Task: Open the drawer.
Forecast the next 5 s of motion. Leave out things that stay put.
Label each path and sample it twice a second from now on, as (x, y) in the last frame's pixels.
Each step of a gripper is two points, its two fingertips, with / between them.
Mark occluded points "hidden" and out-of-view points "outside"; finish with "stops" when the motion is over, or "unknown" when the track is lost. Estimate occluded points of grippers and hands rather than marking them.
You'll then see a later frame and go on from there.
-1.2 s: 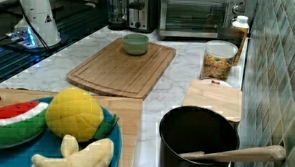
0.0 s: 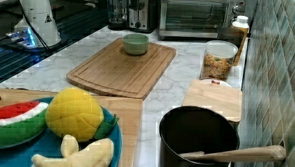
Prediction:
wooden drawer with black handle: (48, 119) (48, 119) (48, 119) (48, 119) (48, 119) (48, 119) (48, 119) (48, 119) (48, 119) (52, 113) (58, 103)
black robot gripper: outside outside outside outside (73, 64)/(90, 53) (74, 79)/(89, 66) (71, 87)/(86, 75) (67, 93)/(83, 82) (62, 100)/(80, 89) (64, 94)/(81, 84) (71, 82)/(85, 72)

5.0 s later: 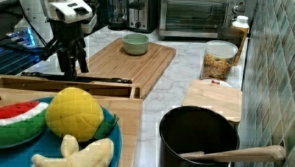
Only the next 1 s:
wooden drawer with black handle: (58, 103) (69, 88) (75, 78)
black robot gripper: (71, 82)/(85, 72) (82, 66)/(95, 58) (89, 57)/(101, 49)

